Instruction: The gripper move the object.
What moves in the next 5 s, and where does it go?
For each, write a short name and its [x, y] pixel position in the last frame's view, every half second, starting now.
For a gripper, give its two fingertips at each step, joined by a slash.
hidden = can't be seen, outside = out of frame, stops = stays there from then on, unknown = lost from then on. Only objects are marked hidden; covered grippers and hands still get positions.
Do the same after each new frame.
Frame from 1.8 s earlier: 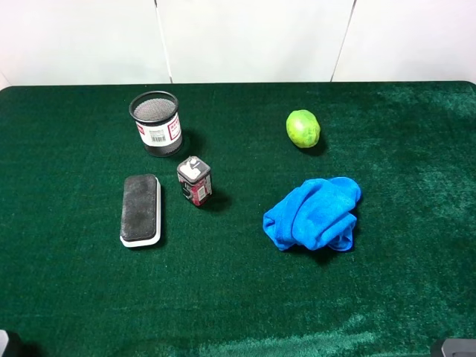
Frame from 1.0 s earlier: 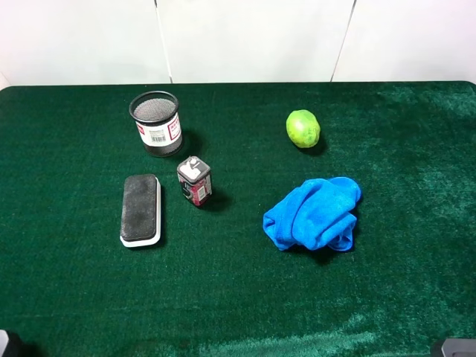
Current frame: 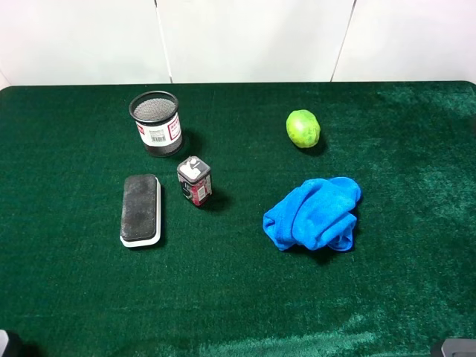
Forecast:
blue cloth: [314, 214] [314, 214] [314, 214] [314, 214] [313, 217] [312, 217] [311, 216] [313, 210] [318, 199] [324, 181] [325, 158]
black robot gripper: outside outside [338, 192]/[342, 188] [311, 214]/[322, 202] [301, 228]/[319, 206] [300, 231]/[316, 210] [301, 227]/[313, 214] [304, 220]/[315, 210] [309, 208]/[320, 199] [314, 188]/[327, 180] [313, 163]/[327, 156]

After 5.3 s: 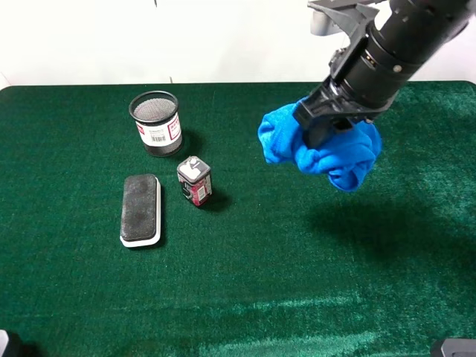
blue cloth: [321, 143] [307, 107] [344, 90] [372, 97] [366, 108] [360, 113] [364, 115] [368, 118] [365, 124] stops
black robot gripper: [309, 147]/[324, 141] [291, 105]/[306, 101] [329, 88]/[343, 87] [356, 94]/[370, 94] [352, 104]/[365, 104] [346, 109]/[360, 110] [350, 110]/[363, 111] [349, 110]/[374, 110] [341, 110]/[388, 111] [343, 107]/[390, 110] [359, 94]/[418, 99]

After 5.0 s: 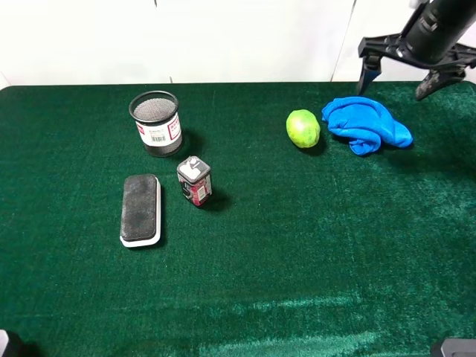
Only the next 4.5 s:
black robot gripper: [359, 94]/[418, 99] [372, 86]/[438, 95] [406, 62]/[474, 75] [451, 63]/[475, 77] outside outside outside outside outside outside

